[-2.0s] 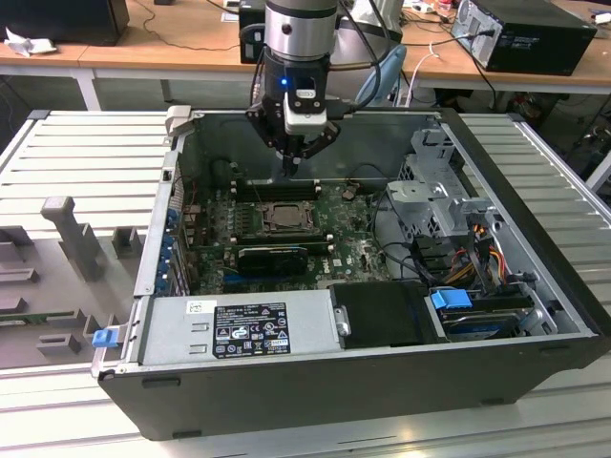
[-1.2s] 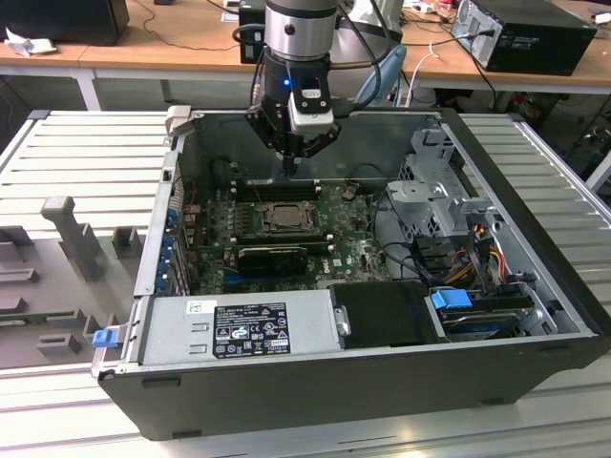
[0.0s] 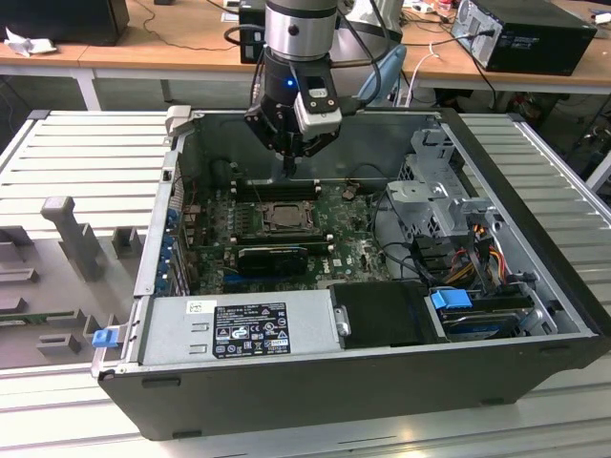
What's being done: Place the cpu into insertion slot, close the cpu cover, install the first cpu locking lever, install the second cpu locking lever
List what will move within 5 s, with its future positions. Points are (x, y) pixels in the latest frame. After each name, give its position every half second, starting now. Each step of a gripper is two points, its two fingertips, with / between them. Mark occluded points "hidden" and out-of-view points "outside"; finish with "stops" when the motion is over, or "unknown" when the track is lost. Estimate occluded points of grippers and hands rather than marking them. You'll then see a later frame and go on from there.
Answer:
gripper: (289, 178)/(289, 178) (289, 178)/(289, 178) (289, 178)/(289, 178) (289, 178)/(289, 178) (289, 178)/(289, 178) (288, 172)/(287, 172) (284, 171)/(283, 171) (270, 173)/(270, 173) (252, 175)/(252, 175) (239, 182)/(238, 182) (238, 180)/(238, 180)

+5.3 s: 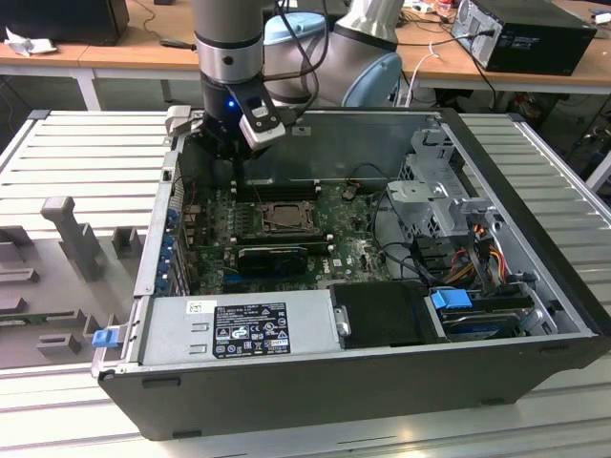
metal cpu locking lever: (254, 188) (259, 187) (267, 189) (279, 193) (282, 194) (282, 195) (283, 196) (283, 197) stops
gripper: (239, 179)/(239, 179) (250, 182)/(250, 182) (264, 184)/(264, 184) (279, 187)/(279, 187) (283, 186)/(282, 186) (287, 190)/(286, 190) (290, 192)/(289, 192) (293, 194)/(293, 194) (295, 196)/(294, 196) stops

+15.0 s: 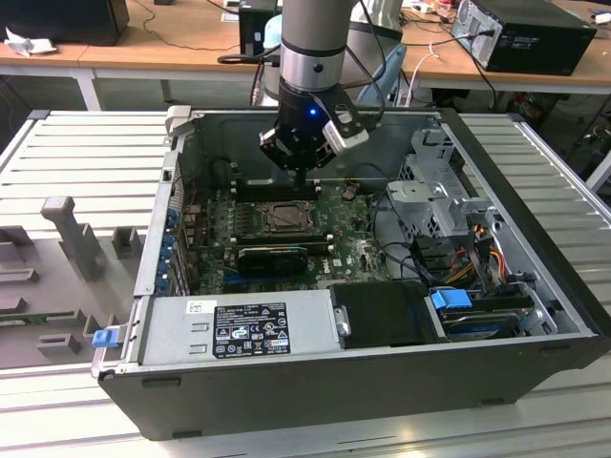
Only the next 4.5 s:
gripper: (299, 190)/(299, 190) (300, 188)/(299, 188) (301, 194)/(300, 194) (302, 206)/(302, 206) (302, 210)/(302, 210) (302, 209)/(301, 209) (299, 217)/(299, 217) (290, 223)/(290, 223) (281, 228)/(281, 228) (275, 233)/(274, 233)

